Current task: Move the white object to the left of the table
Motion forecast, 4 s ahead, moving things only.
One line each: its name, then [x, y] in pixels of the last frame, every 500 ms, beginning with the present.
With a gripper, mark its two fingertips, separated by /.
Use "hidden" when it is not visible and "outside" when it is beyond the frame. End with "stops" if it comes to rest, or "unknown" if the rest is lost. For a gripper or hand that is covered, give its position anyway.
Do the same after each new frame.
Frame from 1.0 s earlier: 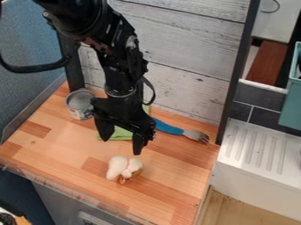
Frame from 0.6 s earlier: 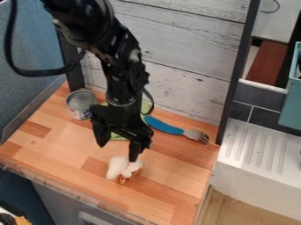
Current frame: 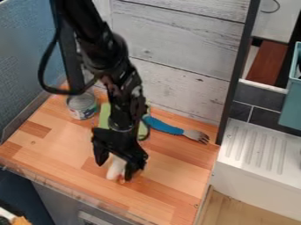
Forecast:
white and brown plush toy: [124, 169] [127, 167] [127, 164] [118, 158] [81, 143] [45, 128] [24, 122] [24, 133] [23, 134]
black robot gripper: [100, 165]/[128, 180] [109, 168]/[131, 179] [114, 171]/[127, 177] [106, 165]/[118, 170] [67, 152]/[83, 154] [33, 140]/[48, 139] [12, 134]/[27, 132] [12, 144]/[30, 142] [8, 146]/[37, 141]

